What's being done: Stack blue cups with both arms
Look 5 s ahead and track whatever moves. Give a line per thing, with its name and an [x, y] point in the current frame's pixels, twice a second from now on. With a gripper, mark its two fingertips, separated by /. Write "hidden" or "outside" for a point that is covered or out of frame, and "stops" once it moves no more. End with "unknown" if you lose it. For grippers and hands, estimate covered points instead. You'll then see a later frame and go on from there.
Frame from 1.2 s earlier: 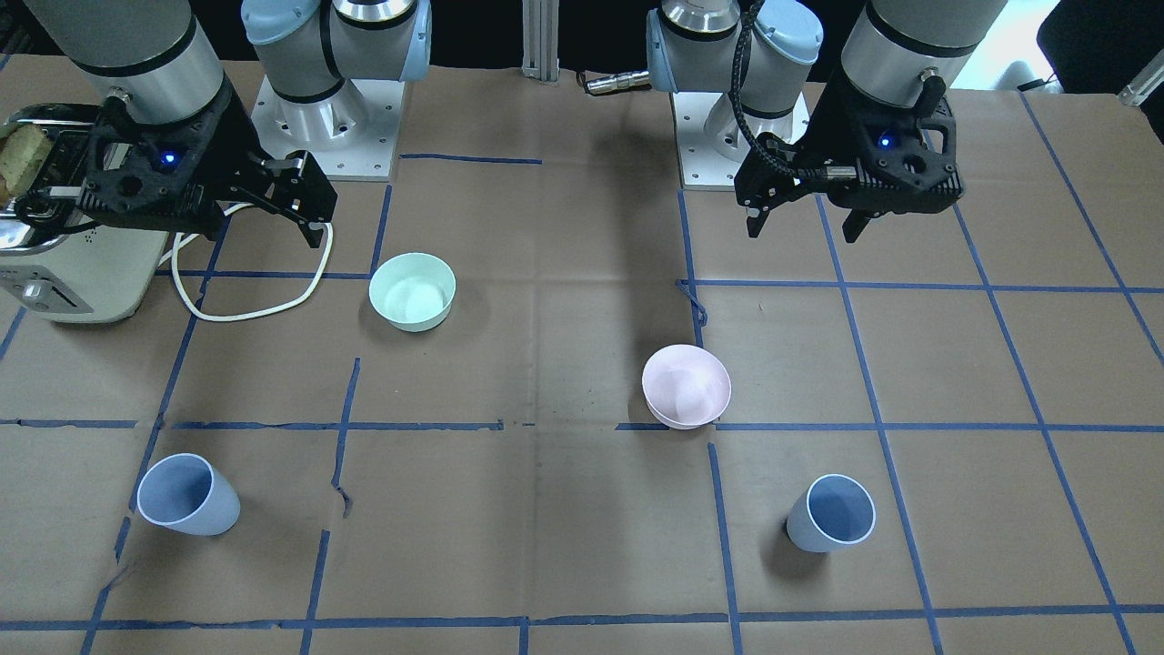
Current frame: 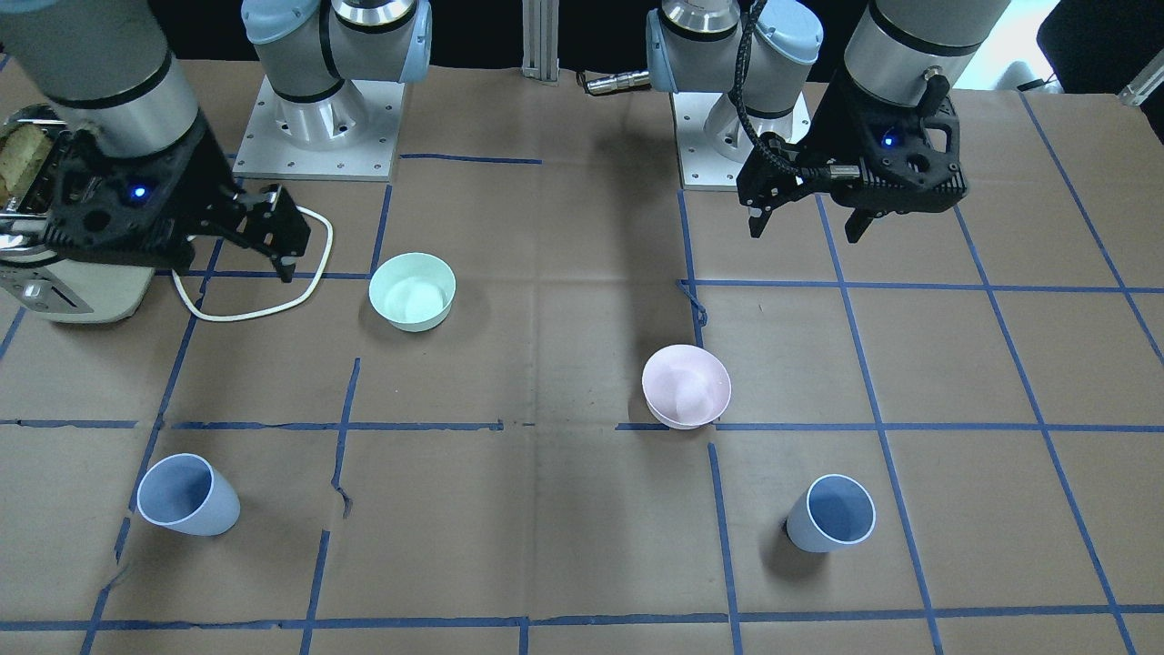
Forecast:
light blue cup: [187, 495] [187, 495] [187, 495] [187, 495] [184, 490] [165, 460] [147, 430] [137, 397] [143, 358] [147, 329] [147, 329]
light blue cup: [831, 513] [831, 513] [831, 513] [831, 513] [831, 513] [831, 513] [831, 513] [808, 513] [742, 514] [661, 509] [561, 493]
robot's left gripper: [845, 238]/[757, 233] [847, 238]/[758, 234] [848, 238]/[759, 233] [856, 251]/[766, 246] [870, 388]/[784, 386] [868, 479]/[791, 479] [835, 506]/[762, 504] [808, 517]/[775, 515] [782, 517]/[778, 517] [619, 505]/[616, 505] [524, 487]/[521, 487]
robot's right gripper: [267, 304]/[169, 298] [134, 422]/[27, 424] [107, 458]/[8, 465] [157, 475]/[71, 480] [173, 477]/[93, 482] [162, 477]/[134, 478] [125, 475]/[121, 475] [79, 371]/[75, 371] [92, 324]/[87, 325] stops

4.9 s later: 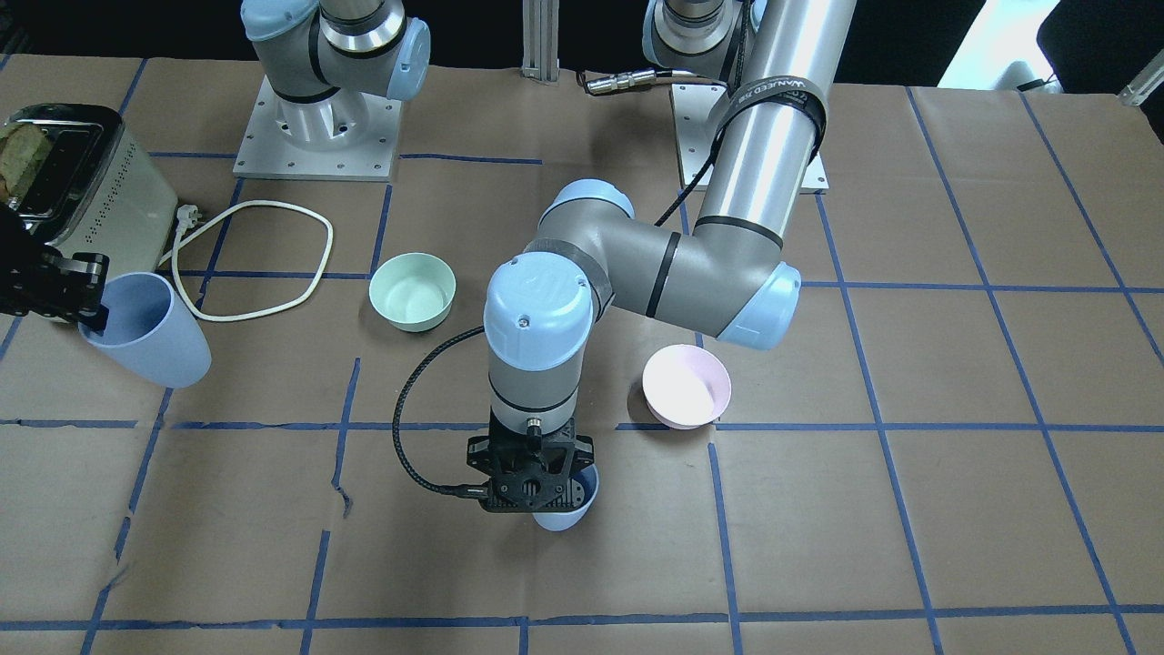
light blue cup: [147, 329] [147, 329] [147, 329] [266, 356] [396, 386] [515, 416] [533, 444] [544, 464] [543, 468] stops
light blue cup: [564, 493] [552, 491] [540, 490] stops
robot's left gripper: [533, 491]/[529, 491] [521, 480]/[505, 480] [563, 441]/[498, 437] [731, 305]/[648, 302] [779, 214]/[696, 214] [795, 217]/[712, 217] stops
robot's right gripper: [99, 320]/[94, 320] [99, 321]/[94, 321] [99, 321]/[94, 321] [151, 334]/[146, 334] [323, 366]/[318, 365] [478, 396]/[474, 395] [502, 431]/[498, 430] [507, 445]/[503, 444] [510, 454]/[502, 452] [539, 462]/[471, 449] [443, 373]/[352, 360]

